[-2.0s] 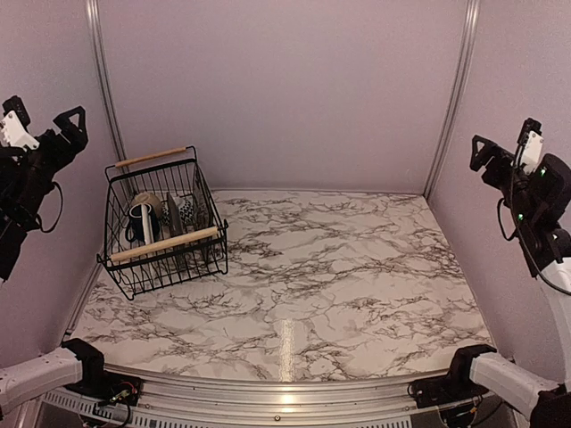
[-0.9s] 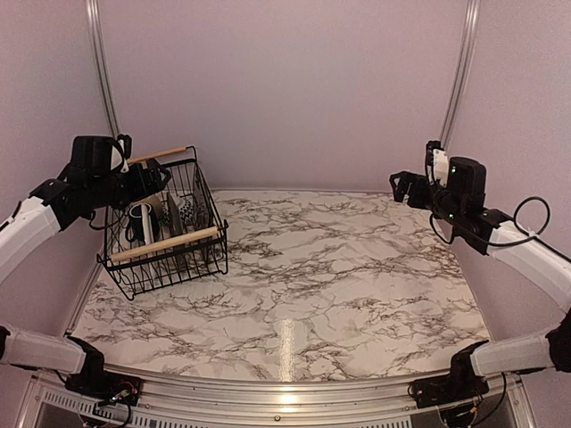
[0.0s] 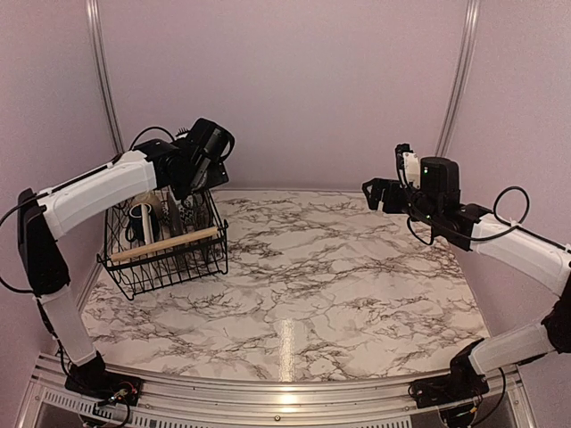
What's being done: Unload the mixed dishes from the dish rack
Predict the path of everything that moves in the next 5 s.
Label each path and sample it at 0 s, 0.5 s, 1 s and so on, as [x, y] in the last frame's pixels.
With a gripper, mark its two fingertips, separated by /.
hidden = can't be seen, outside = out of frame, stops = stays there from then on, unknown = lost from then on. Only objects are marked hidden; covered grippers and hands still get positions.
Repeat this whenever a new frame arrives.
square floral plate: [202, 225] [202, 225] [202, 225] [202, 225] [201, 224] [197, 222] [189, 215] [192, 196] [209, 150] [235, 151] [250, 172]
robot's left gripper: [185, 184]/[215, 173] [195, 188]/[213, 182] [199, 188]/[206, 186] [196, 187]/[206, 185] [206, 187]/[208, 186] [202, 182]/[204, 182] [191, 180]/[193, 179] [189, 152]/[191, 151] [200, 117]/[202, 116] [220, 115]/[222, 113] [230, 135]/[232, 133]
robot's right gripper: [363, 187]/[394, 188] [364, 186]/[395, 188] [366, 188]/[397, 190] [367, 188]/[398, 190] [369, 185]/[400, 187] [369, 185]/[400, 187] [369, 185]/[400, 187] [365, 190]/[396, 191] [335, 187]/[367, 184] [259, 185]/[296, 162] [251, 197]/[281, 173]

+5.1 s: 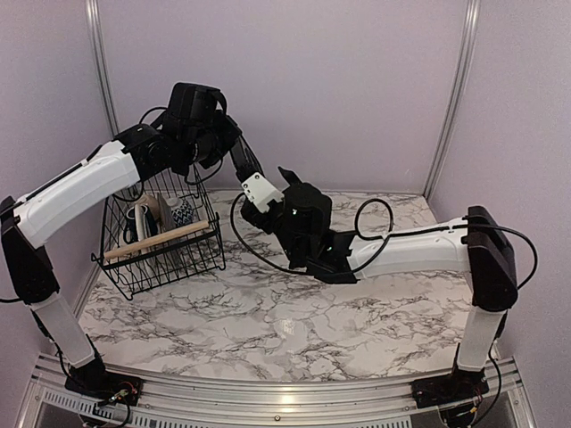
square floral plate: [252, 175] [256, 176] [257, 176] [287, 177] [350, 209] [374, 229] [384, 236] [380, 238] stops
robot's left gripper: [231, 135]/[232, 133] [233, 139]/[234, 138] [222, 145]/[233, 129] [198, 118]/[226, 89] [196, 164]/[234, 158] [194, 200]/[231, 203] [188, 205]/[226, 209] [182, 204]/[219, 209] [196, 213]/[228, 221] [209, 219]/[231, 225] [224, 225]/[238, 229]
robot's right gripper: [250, 195]/[280, 172] [254, 183]/[266, 175] [261, 177]/[263, 176] [296, 189]/[299, 187] [378, 191]/[380, 192] [396, 223]/[397, 224] [400, 238]/[401, 240] [403, 234]/[414, 248] [421, 210]/[443, 225] [414, 204]/[438, 216] [416, 201]/[441, 214]

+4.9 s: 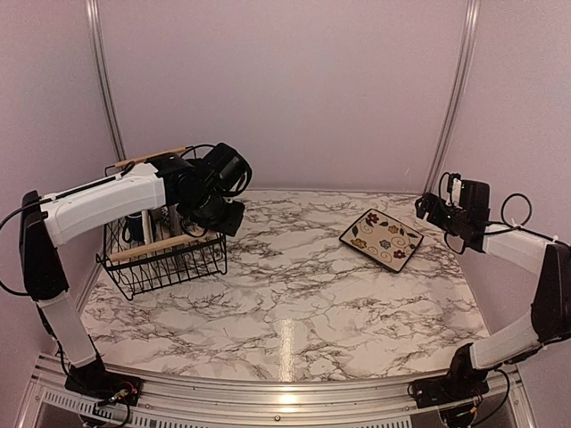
robot's left gripper: [224, 224]/[238, 228] [233, 227]/[245, 231] [236, 226]/[263, 235] [213, 183]/[252, 193] [141, 197]/[180, 185] [159, 212]/[191, 196] [170, 213]/[194, 203] [173, 210]/[187, 206] [179, 207]/[181, 206] [182, 204]/[183, 204] [176, 187]/[176, 186]
robot's right gripper: [415, 203]/[440, 215] [416, 201]/[441, 213] [416, 203]/[441, 215] [404, 204]/[429, 214] [375, 183]/[405, 188] [374, 188]/[402, 191] [376, 186]/[403, 188] [377, 186]/[404, 188] [376, 188]/[402, 190] [374, 189]/[400, 191] [370, 191]/[397, 192]

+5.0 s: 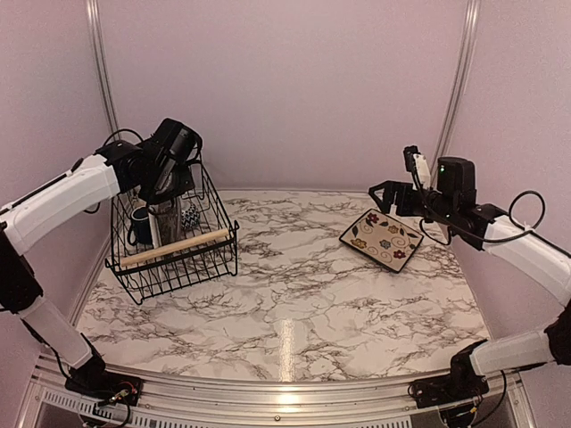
round gray reindeer plate: [171, 223] [179, 197] [204, 171] [210, 168] [217, 165] [218, 160] [221, 157] [242, 140] [306, 110] [367, 196] [387, 212]
robot's left gripper: [174, 185]/[175, 185] [179, 159]/[180, 159] [189, 129]/[190, 129] [195, 126]/[195, 126] [199, 127]/[199, 127] [197, 128]/[197, 128] [196, 124]/[197, 124] [185, 117]/[199, 84] [161, 120]/[179, 87] [178, 142]/[201, 116] [179, 150]/[204, 126]
robot's right gripper: [369, 191]/[396, 193] [324, 181]/[352, 177] [256, 177]/[287, 165] [219, 182]/[254, 163] [205, 185]/[241, 164] [221, 171]/[237, 162] [230, 160]/[233, 158] [251, 147]/[254, 146] [326, 110]/[329, 110] [388, 204]/[388, 206] [404, 219]/[404, 221]

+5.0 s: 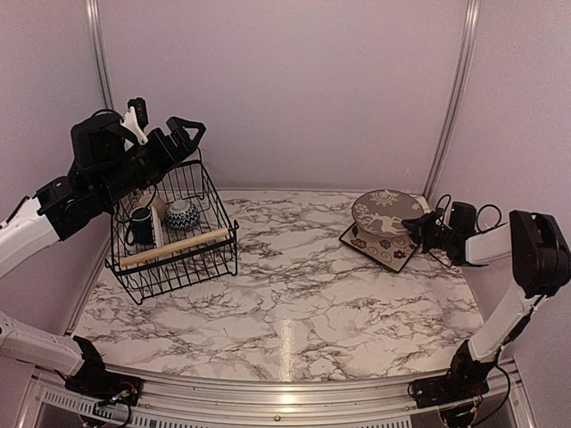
round gray reindeer plate: [388, 213] [385, 233] [384, 233] [386, 236] stops
robot's left gripper: [178, 151]/[204, 127] [177, 150]/[203, 127] [180, 151]/[205, 128] [181, 152]/[205, 128] [178, 153]/[203, 130] [157, 158]/[191, 143] [138, 172]/[177, 163] [131, 182]/[170, 175] [130, 211]/[159, 202] [150, 222]/[169, 217] [153, 222]/[165, 219]
robot's right gripper: [404, 221]/[404, 223] [400, 240]/[401, 242] [399, 237]/[400, 242] [400, 231]/[404, 245] [401, 231]/[410, 249] [401, 234]/[415, 254] [405, 232]/[423, 249] [405, 229]/[424, 244] [393, 205]/[419, 213] [367, 210]/[396, 211] [363, 207]/[391, 208]

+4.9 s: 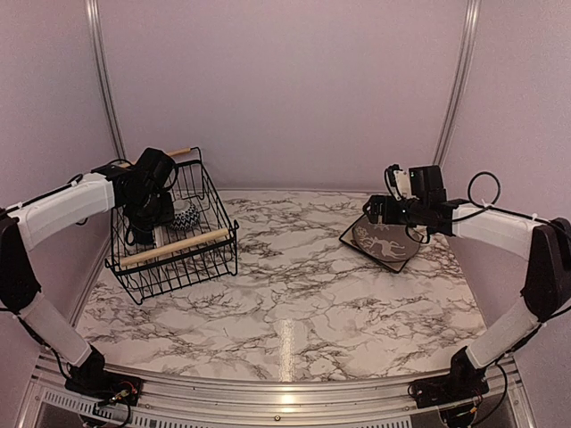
round white plate: [158, 239] [159, 239] [159, 238] [154, 235] [158, 221] [189, 173] [227, 149] [239, 156] [248, 165] [249, 172] [248, 174]
robot's left gripper: [153, 222]/[167, 219] [156, 222]/[161, 221] [157, 221]/[160, 220] [151, 222]/[154, 221] [144, 207]/[147, 206] [174, 145]/[175, 142] [198, 130]/[198, 126] [208, 142]/[207, 138] [219, 149]/[219, 146] [219, 156]/[219, 152] [218, 157]/[217, 153]
robot's right gripper: [364, 209]/[391, 210] [365, 206]/[393, 208] [365, 203]/[393, 206] [366, 204]/[393, 206] [366, 204]/[393, 206] [337, 187]/[365, 184] [289, 170]/[320, 152] [263, 193]/[289, 154] [258, 188]/[273, 162] [256, 179]/[266, 163] [258, 173]/[260, 170]

